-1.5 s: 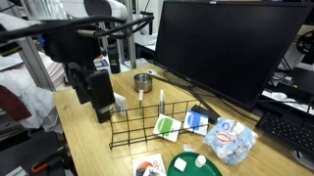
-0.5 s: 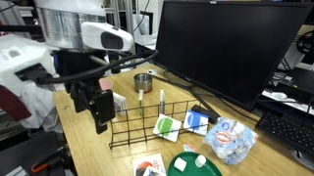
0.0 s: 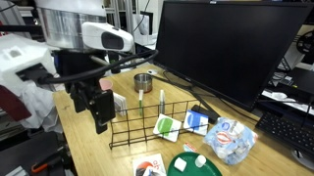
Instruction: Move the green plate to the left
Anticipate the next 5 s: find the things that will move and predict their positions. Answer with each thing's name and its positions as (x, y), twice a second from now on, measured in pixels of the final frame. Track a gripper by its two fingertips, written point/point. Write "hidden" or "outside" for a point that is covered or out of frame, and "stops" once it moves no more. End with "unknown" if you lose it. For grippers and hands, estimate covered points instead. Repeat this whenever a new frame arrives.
black robot gripper: (102, 132)/(79, 110) (123, 132)/(102, 111) (145, 132)/(124, 111) (154, 133)/(135, 112) (161, 134)/(145, 114) (168, 134)/(155, 115) (179, 139)/(168, 119) (186, 147)/(175, 127) (193, 154)/(183, 135) (195, 155)/(186, 138) (194, 158)/(185, 141)

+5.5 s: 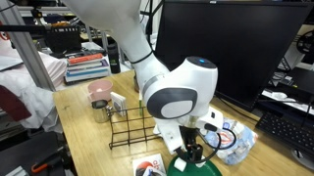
green plate: (195, 174) (195, 174) (195, 174) (196, 174) (198, 174) (199, 173) (201, 171) (200, 168) (200, 165) (206, 164) (211, 154)
white marshmallow: (180, 164) (180, 164) (180, 165) (180, 166) (181, 164) (182, 162) (183, 157) (183, 154) (183, 152) (186, 157) hidden
white marshmallow: (200, 161) (200, 161) (200, 161) (200, 162) (200, 159) (201, 156) (202, 151) (201, 147) (202, 144) (208, 144) (211, 134)
black robot gripper: (193, 162)/(185, 146) (192, 164)/(187, 151) (190, 161)/(188, 155) (190, 160)/(189, 157) (192, 157)/(191, 154) (193, 155)/(192, 152) (194, 150)/(193, 148) (193, 147)/(192, 144) (193, 144)/(192, 141) (196, 140)/(195, 137) (196, 129)/(194, 126)

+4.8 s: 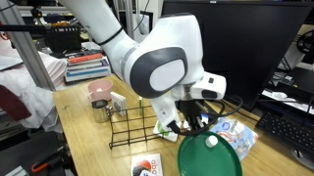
green plate: (210, 161) (213, 145) (205, 124) (197, 104) (192, 90) (190, 84) (192, 84) (189, 84) (178, 77) (166, 71) (159, 69)
white marshmallow: hidden (224, 168) (218, 142) (212, 115) (209, 95) (207, 86) (210, 82) (207, 83) (192, 74) (177, 67) (169, 65)
white marshmallow: (211, 141) (211, 123) (201, 106) (190, 91) (183, 82) (177, 78) (177, 79) (175, 79) (164, 73) (154, 68) (147, 66)
black robot gripper: (197, 135)/(195, 133) (195, 118)/(193, 116) (185, 104)/(183, 103) (176, 92)/(174, 91) (170, 85)/(168, 85) (166, 82)/(164, 83) (167, 83)/(165, 84) (166, 83)/(164, 84) (157, 77)/(155, 78) (148, 72)/(146, 73) (141, 70)/(139, 71)

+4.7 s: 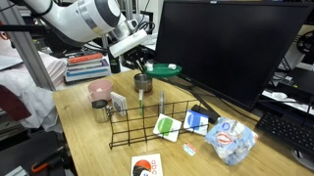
green plate: (162, 70) (157, 68) (151, 66) (138, 65) (126, 64) (122, 64) (122, 65) (122, 66) (124, 67) (127, 72) (127, 71)
white marshmallow: (172, 66) (166, 64) (159, 62) (144, 61) (129, 61) (124, 60) (123, 61) (123, 63) (124, 64) (127, 68) (127, 68)
white marshmallow: (150, 67) (144, 65) (139, 63) (126, 64) (114, 63) (111, 63) (110, 63) hidden hidden hidden hidden
black robot gripper: (144, 71)/(142, 72) (139, 69)/(137, 70) (134, 67)/(132, 68) (123, 67)/(121, 68) (112, 66)/(110, 67) (109, 66)/(107, 67) (109, 67)/(107, 68) (110, 69)/(108, 70) (114, 70)/(112, 71) (118, 75)/(116, 76) (118, 75)/(116, 76)

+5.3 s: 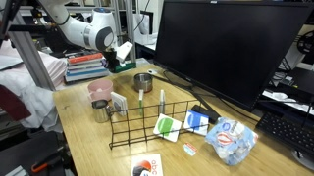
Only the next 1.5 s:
green plate: (123, 67) (121, 71) (120, 76) (122, 80)
white marshmallow: (123, 65) (121, 68) (120, 72) (121, 74)
black robot gripper: (114, 71)/(112, 72) (113, 75)/(111, 75) (113, 78)/(111, 79) (114, 81)/(112, 82)

